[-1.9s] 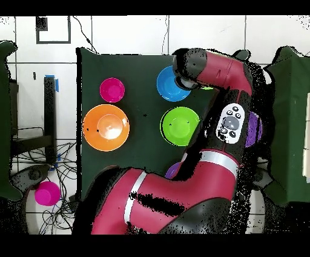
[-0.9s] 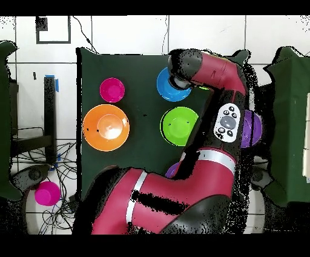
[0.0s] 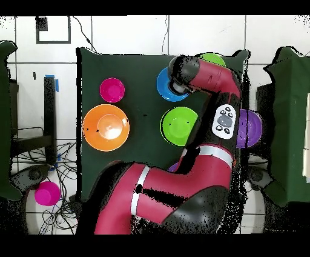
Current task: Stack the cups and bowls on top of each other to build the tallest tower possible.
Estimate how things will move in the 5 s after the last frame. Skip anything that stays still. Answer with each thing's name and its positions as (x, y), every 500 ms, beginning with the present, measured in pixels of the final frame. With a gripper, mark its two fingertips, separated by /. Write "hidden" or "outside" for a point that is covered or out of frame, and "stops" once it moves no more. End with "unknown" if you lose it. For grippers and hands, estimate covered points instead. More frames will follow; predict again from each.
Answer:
blue bowl: (174, 84) (176, 87) (178, 89) (179, 90) (172, 83) (171, 83) (171, 83) (172, 83) (177, 84) (174, 78) (173, 75)
gripper: (183, 83)/(191, 88) (183, 89)/(191, 94) (184, 90)/(191, 95) (183, 92)/(190, 97) (184, 90)/(191, 95) (187, 85)/(195, 91) (189, 81)/(196, 86) (185, 87)/(192, 92) (184, 88)/(191, 93) (187, 84)/(189, 85) (187, 82)/(189, 83)

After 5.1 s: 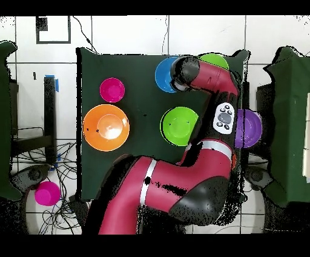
blue bowl: (173, 75) (171, 65) (169, 52) (167, 43) (165, 43) (161, 57) (164, 77) (178, 95) (183, 106) (175, 113) (171, 111)
gripper: (186, 81)/(188, 82) (185, 71)/(185, 71) (184, 58)/(184, 58) (184, 51)/(184, 51) (186, 50)/(186, 50) (185, 65)/(185, 65) (185, 90)/(185, 90) (203, 103)/(203, 103) (207, 117)/(207, 117) (196, 122)/(196, 122) (192, 119)/(192, 119)

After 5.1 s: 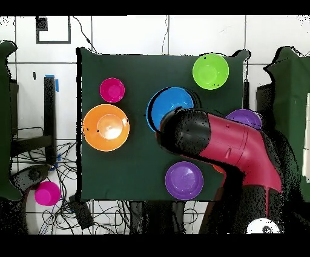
blue bowl: (170, 111) (173, 110) (178, 108) (175, 109) (171, 108) (168, 107) (169, 106) (169, 105) (169, 104) (170, 100) (174, 103)
gripper: (192, 119)/(192, 119) (195, 118)/(195, 118) (200, 117)/(200, 117) (196, 118)/(196, 118) (191, 116)/(191, 116) (189, 115)/(189, 115) (190, 114)/(190, 114) (190, 113)/(190, 113) (189, 111)/(189, 111) (190, 108)/(190, 108) (195, 110)/(195, 110)

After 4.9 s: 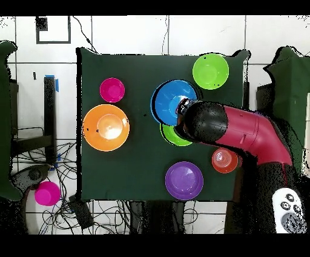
blue bowl: (174, 103) (175, 103) (175, 104) (174, 106) (172, 108) (171, 109) (172, 109) (172, 108) (173, 105) stops
gripper: (195, 110)/(195, 110) (196, 110)/(196, 110) (195, 110)/(195, 110) (194, 113)/(194, 113) (192, 115)/(192, 115) (192, 115)/(192, 115) (192, 115)/(192, 115) (192, 114)/(192, 114) (193, 111)/(193, 111) stops

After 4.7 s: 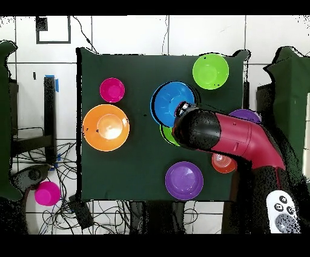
blue bowl: (173, 104) (173, 104) (173, 104) (172, 106) (171, 108) (170, 109) (171, 110) (175, 113) (177, 118) (176, 121) (175, 123)
gripper: (193, 110)/(193, 110) (193, 110)/(193, 110) (193, 110)/(193, 110) (192, 112)/(192, 112) (190, 113)/(190, 113) (190, 115)/(190, 115) (190, 116)/(190, 116) (195, 119)/(195, 119) (196, 125)/(196, 125) (194, 129)/(194, 129) (194, 129)/(194, 129)

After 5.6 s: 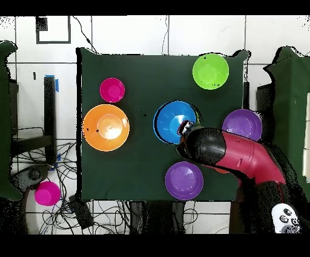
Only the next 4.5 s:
gripper: (194, 129)/(194, 129) (194, 129)/(194, 129) (194, 128)/(194, 128) (192, 126)/(192, 126) (192, 125)/(192, 125) (193, 123)/(193, 123) stops

